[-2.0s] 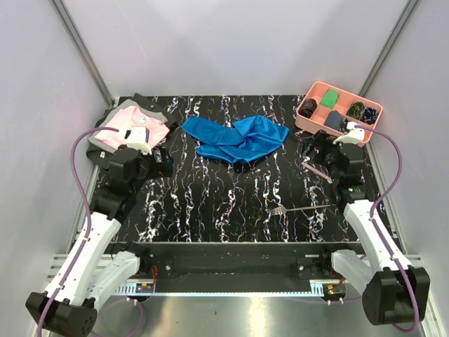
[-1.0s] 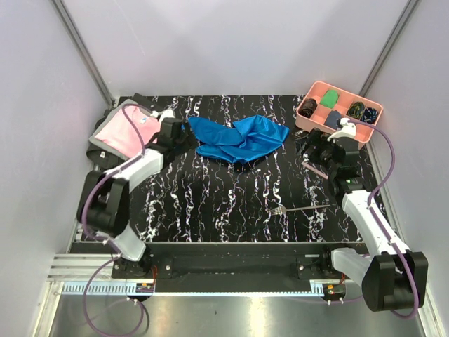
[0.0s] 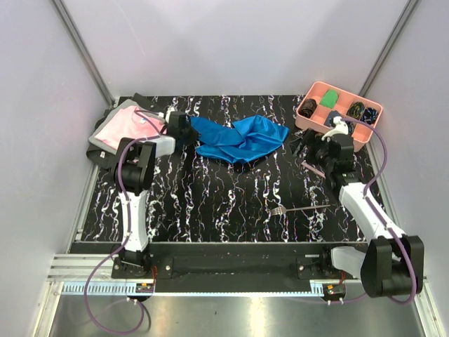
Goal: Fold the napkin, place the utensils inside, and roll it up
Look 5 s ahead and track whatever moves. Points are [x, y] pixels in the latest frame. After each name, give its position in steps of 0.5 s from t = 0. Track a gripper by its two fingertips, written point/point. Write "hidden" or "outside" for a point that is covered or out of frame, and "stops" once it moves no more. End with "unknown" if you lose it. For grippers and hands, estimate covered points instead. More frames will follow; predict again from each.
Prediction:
blue satin napkin: [237, 140] [229, 149] [216, 176] [216, 176] [216, 176] [216, 176] [229, 175] [234, 173] stops
robot's left gripper: [198, 135]/[199, 134] [196, 152]/[196, 152] [188, 194]/[188, 194] [185, 197]/[185, 197] [185, 197]/[185, 197] [184, 199]/[184, 199] [178, 185]/[194, 180] [163, 187]/[180, 180] [172, 178]/[184, 174] [180, 175]/[187, 173] [188, 171]/[188, 171]
robot's right gripper: [290, 144]/[308, 150] [255, 139]/[273, 139] [217, 153]/[231, 145] [197, 173]/[207, 163] [195, 168]/[203, 159] [200, 162]/[200, 162] [257, 141]/[257, 141] [271, 154]/[271, 154] stops

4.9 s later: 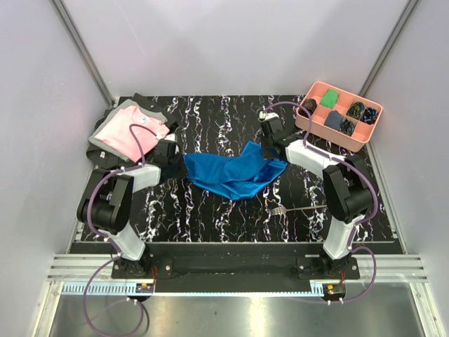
blue satin napkin: [235, 172] [237, 172] [238, 172] [238, 167] [237, 163] [229, 135] [226, 127] [226, 146] [237, 157] [246, 161] [246, 161]
robot's left gripper: [187, 171]/[187, 171] [185, 162]/[185, 162] [186, 177]/[186, 177] [185, 157]/[185, 157] [169, 127]/[169, 127] [160, 89]/[160, 89] [142, 87]/[142, 87] [140, 77]/[140, 77] [168, 114]/[178, 104] [186, 119]/[202, 111] [207, 169]/[221, 160]
robot's right gripper: [268, 154]/[268, 154] [271, 144]/[271, 144] [276, 145]/[276, 145] [287, 132]/[287, 132] [307, 103]/[307, 103] [293, 70]/[293, 70] [313, 69]/[313, 69] [300, 54]/[300, 54] [258, 92]/[276, 89] [257, 116]/[276, 114] [275, 131]/[296, 133]

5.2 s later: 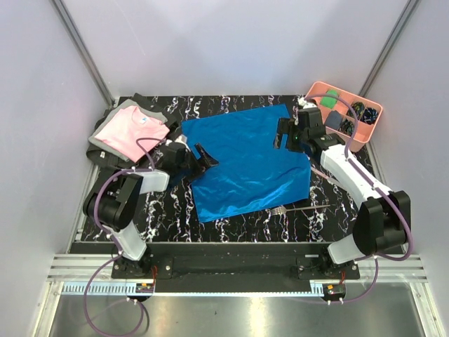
blue satin napkin: [246, 161] [236, 163] [235, 163] [236, 162] [237, 162] [236, 161] [230, 157] stops
robot's left gripper: [204, 172]/[217, 162] [191, 170]/[203, 159] [196, 169]/[209, 160] [197, 177]/[210, 167] [199, 176]/[211, 166] [199, 175]/[211, 166] [198, 175]/[209, 166] [198, 175]/[209, 165] [194, 174]/[207, 166] [170, 159]/[188, 152] [161, 167]/[181, 162]
robot's right gripper: [275, 143]/[296, 146] [285, 170]/[304, 178] [283, 185]/[296, 192] [292, 190]/[292, 190] [295, 177]/[307, 181] [293, 194]/[299, 196] [281, 170]/[281, 170] [269, 171]/[283, 173] [264, 170]/[271, 171] [247, 168]/[254, 169] [245, 173]/[252, 173]

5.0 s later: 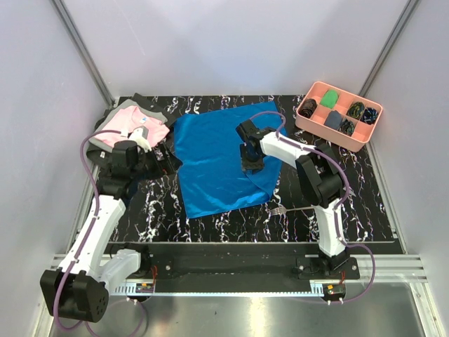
blue satin napkin: [227, 157] [227, 157] [228, 157] [227, 157] [217, 152] [213, 148] stops
robot's left gripper: [162, 167]/[181, 162] [159, 168]/[179, 164] [158, 168]/[178, 163] [157, 168]/[178, 163] [151, 167]/[171, 162] [146, 168]/[167, 161] stops
robot's right gripper: [246, 173]/[252, 173] [251, 173]/[251, 173] [266, 169]/[266, 169] [260, 158]/[260, 158] [212, 128]/[212, 128] [191, 123]/[191, 123] [185, 121]/[185, 121] [186, 118]/[186, 118] [186, 117]/[186, 117] [183, 117]/[185, 118] [176, 123]/[186, 125]

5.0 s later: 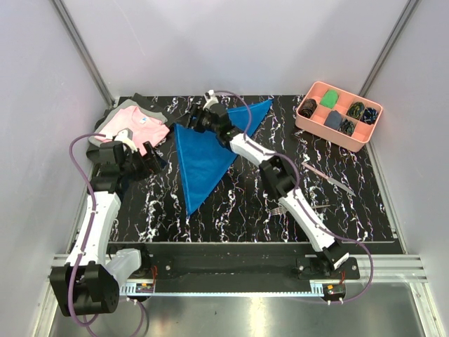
blue satin napkin: [212, 146] [212, 146] [212, 146] [212, 146] [214, 148] [222, 156] [231, 165] [238, 172] stops
robot's left gripper: [145, 170]/[165, 163] [145, 170]/[165, 162] [146, 171]/[165, 163] [146, 171]/[165, 163] [145, 170]/[165, 163] [151, 167]/[170, 159] [193, 145]/[207, 142] [199, 145]/[206, 144] [201, 147]/[205, 147] stops
robot's right gripper: [176, 122]/[185, 124] [236, 122]/[242, 125] [237, 152]/[241, 155] [237, 154]/[240, 156] [237, 155]/[237, 155] [253, 168]/[253, 168] [265, 177]/[272, 181] [268, 165]/[276, 168] stops

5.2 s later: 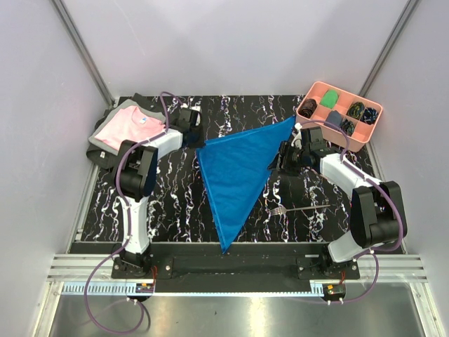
pink-handled table knife: [328, 178] [328, 178] [328, 178] [328, 178] [328, 179] [327, 180] [326, 181] [308, 181] [301, 177] stops
metal fork: [300, 209] [300, 209] [300, 209] [300, 209] [300, 209] [300, 209] [300, 209] [287, 211] stops
robot's left gripper: [202, 145]/[202, 145] [201, 144]/[201, 144] [195, 141]/[205, 140] [182, 124]/[204, 121] [180, 127]/[202, 127] [181, 134]/[203, 135] stops
robot's right gripper: [269, 169]/[277, 172] [269, 170]/[277, 173] [271, 170]/[281, 174] [304, 161]/[318, 168] [308, 161]/[323, 161] [303, 166]/[315, 164] [304, 163]/[308, 162] [300, 155]/[301, 155] [292, 163]/[303, 163] [297, 168]/[299, 168] [299, 165]/[299, 165]

